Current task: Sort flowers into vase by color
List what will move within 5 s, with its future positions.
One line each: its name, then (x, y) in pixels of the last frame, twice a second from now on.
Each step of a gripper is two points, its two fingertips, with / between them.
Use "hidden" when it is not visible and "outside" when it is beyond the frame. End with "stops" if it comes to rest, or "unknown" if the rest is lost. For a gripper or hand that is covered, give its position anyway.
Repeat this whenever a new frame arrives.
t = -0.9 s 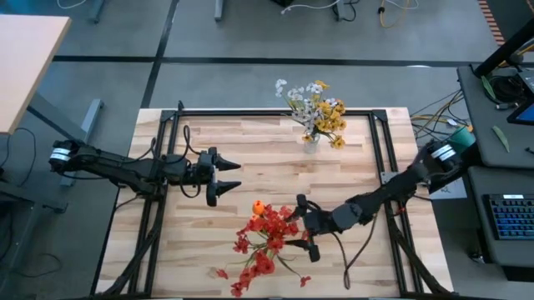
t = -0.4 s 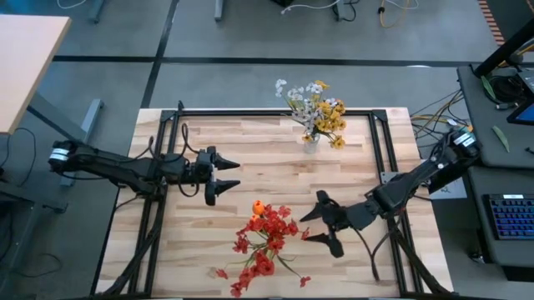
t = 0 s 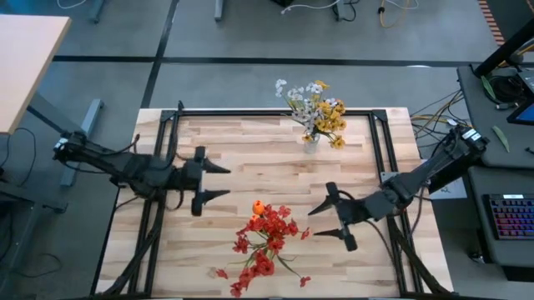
robot's left gripper: (231, 171)/(231, 189) (210, 198)/(209, 207) (213, 186)/(213, 186) (204, 173)/(204, 173) (203, 169)/(203, 169) (209, 181)/(209, 181) (211, 182)/(211, 182) stops
robot's right gripper: (313, 233)/(308, 216) (323, 227)/(317, 209) (325, 218)/(314, 202) (334, 206)/(324, 190) (341, 187)/(334, 170) (358, 192)/(351, 175) (336, 181)/(336, 167) stops

